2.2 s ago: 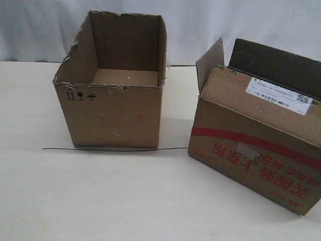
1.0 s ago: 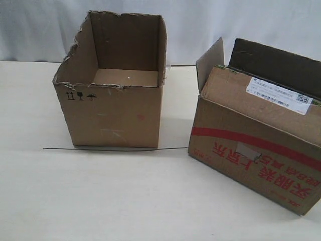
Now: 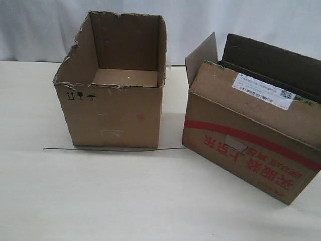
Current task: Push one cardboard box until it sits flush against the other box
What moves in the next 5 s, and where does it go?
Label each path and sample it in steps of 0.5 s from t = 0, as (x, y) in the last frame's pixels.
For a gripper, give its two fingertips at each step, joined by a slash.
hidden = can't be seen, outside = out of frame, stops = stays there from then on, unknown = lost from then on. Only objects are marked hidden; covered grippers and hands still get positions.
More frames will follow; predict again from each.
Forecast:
cardboard box with red stripe: (256, 124) (244, 109) (236, 98) (233, 93) (231, 92) (220, 89) (212, 85) (210, 83) (208, 80) (206, 80) (203, 80)
robot's right gripper: outside (287, 147)/(289, 146) (249, 122)/(250, 122) (287, 68)/(288, 68) outside (257, 109)/(258, 110) (247, 110)/(249, 111) (244, 106)/(245, 107) (244, 101)/(245, 102) (223, 102)/(224, 103) (221, 105)/(222, 106)

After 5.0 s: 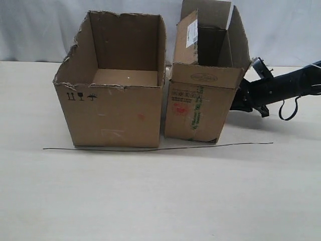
cardboard box with red stripe: (203, 80) (198, 79) (196, 79) (195, 80) (196, 80) stops
robot's right gripper: (221, 105)/(222, 106) (215, 78)/(216, 79) (208, 87)/(209, 88) (212, 91)/(213, 92) (261, 32)/(263, 33) outside outside (287, 135)/(289, 134) (320, 145)/outside outside outside

